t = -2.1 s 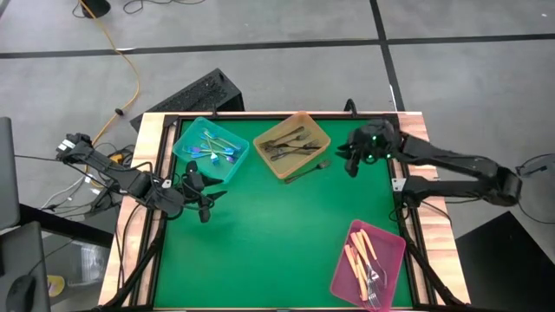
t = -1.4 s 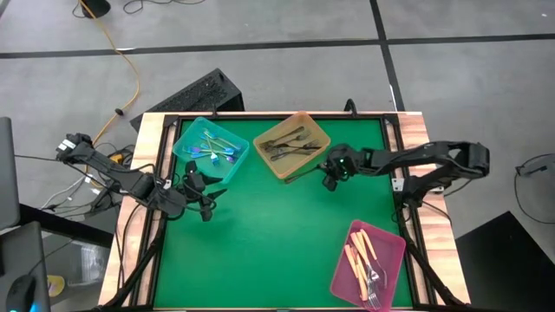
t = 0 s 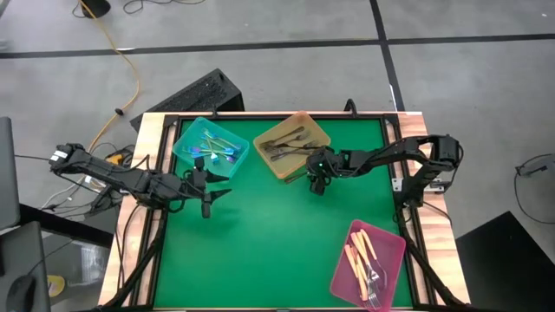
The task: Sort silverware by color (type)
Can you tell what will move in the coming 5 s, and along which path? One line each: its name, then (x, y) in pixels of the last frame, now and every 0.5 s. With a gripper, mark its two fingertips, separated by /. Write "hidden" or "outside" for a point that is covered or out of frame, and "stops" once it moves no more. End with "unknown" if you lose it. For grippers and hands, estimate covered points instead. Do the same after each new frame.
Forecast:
dark metal fork: (309, 171) (309, 171) (308, 171) (304, 187) (300, 207) (297, 214) stops
robot's right gripper: (307, 177)/(309, 167) (304, 177)/(307, 167) (304, 178)/(307, 169) (304, 192)/(306, 185) (293, 206)/(293, 198) (294, 218)/(296, 210) (294, 219)/(297, 211) (294, 221)/(297, 214) (295, 221)/(299, 215) (297, 219)/(298, 217) (295, 219)/(295, 218)

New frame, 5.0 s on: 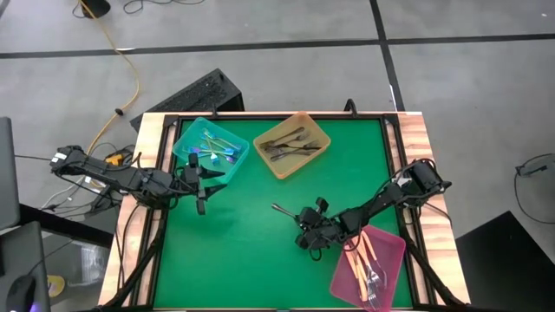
dark metal fork: (293, 216) (286, 216) (271, 211) (271, 189) (275, 157) (276, 145) (275, 135) (278, 138) (281, 142) stops
robot's right gripper: (295, 219)/(295, 218) (289, 217)/(289, 217) (274, 212)/(275, 212) (274, 192)/(275, 191) (279, 161)/(280, 160) (280, 146)/(280, 145) (277, 139)/(277, 138) (280, 139)/(280, 139) (287, 144)/(287, 143) stops

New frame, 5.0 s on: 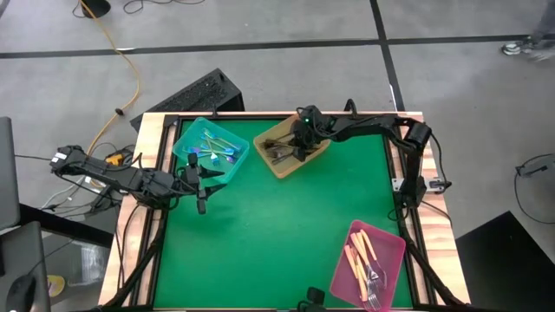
robot's left gripper: (224, 174)/(227, 183) (224, 174)/(227, 183) (224, 174)/(227, 183) (225, 170)/(227, 179) (220, 168)/(221, 177) (202, 157)/(204, 164) (207, 168)/(207, 175) (212, 185)/(211, 192) (211, 182)/(211, 189) (212, 193)/(210, 202) (213, 191)/(212, 201)
robot's right gripper: (288, 145)/(288, 144) (289, 147)/(290, 142) (289, 134)/(292, 127) (315, 118)/(317, 110) (361, 133)/(362, 123) (380, 148)/(379, 139) (377, 159)/(375, 151) (358, 172)/(355, 165) (350, 171)/(351, 164) (348, 197)/(346, 188) (347, 194)/(346, 184)

